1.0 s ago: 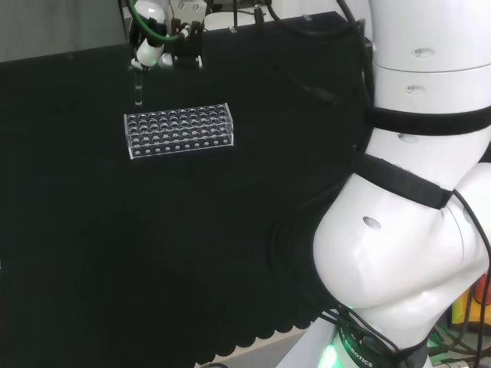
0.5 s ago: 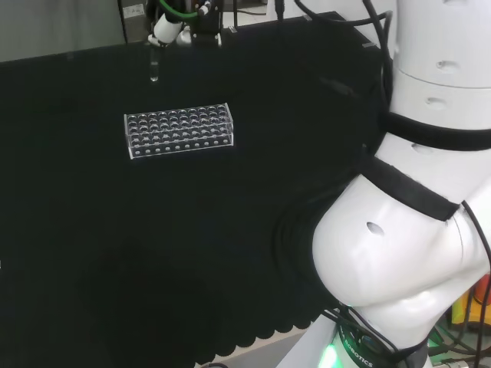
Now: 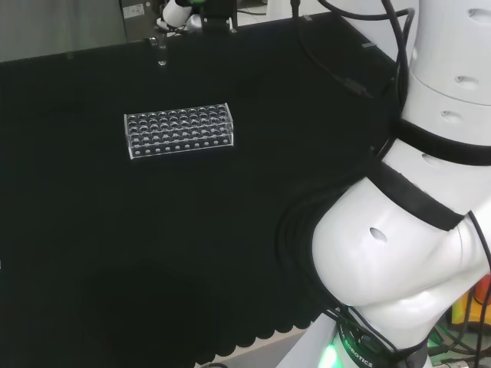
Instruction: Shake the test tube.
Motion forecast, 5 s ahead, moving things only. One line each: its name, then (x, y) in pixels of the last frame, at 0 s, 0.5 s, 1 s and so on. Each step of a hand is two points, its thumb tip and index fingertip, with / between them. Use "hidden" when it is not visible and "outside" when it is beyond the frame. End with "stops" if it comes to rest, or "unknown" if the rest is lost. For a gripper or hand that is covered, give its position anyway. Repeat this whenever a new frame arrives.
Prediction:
clear test tube: (162, 44) (211, 38) (260, 24) (270, 15) (223, 13) (180, 30) (153, 57) (203, 56) (262, 51) (251, 52) (188, 64)
robot hand: (164, 25)/(160, 18) (209, 21)/(209, 12) (256, 9)/(259, 3) outside outside outside (147, 43)/(146, 34) (199, 36)/(200, 28) (254, 34)/(259, 25) (243, 34)/(248, 25) (184, 44)/(185, 35)

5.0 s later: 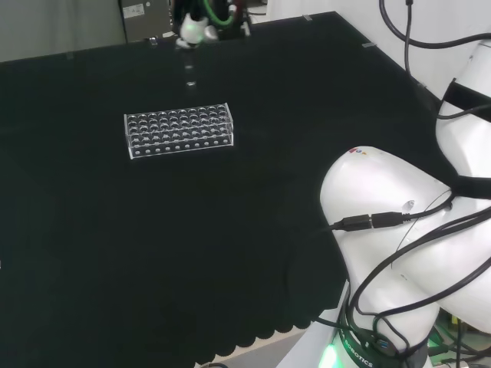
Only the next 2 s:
clear test tube: (188, 64) (159, 66) (188, 62) (245, 54) (253, 51)
robot hand: (184, 44)/(185, 35) (157, 45)/(156, 36) (183, 42)/(184, 33) (236, 35)/(241, 27) (245, 33)/(249, 25)

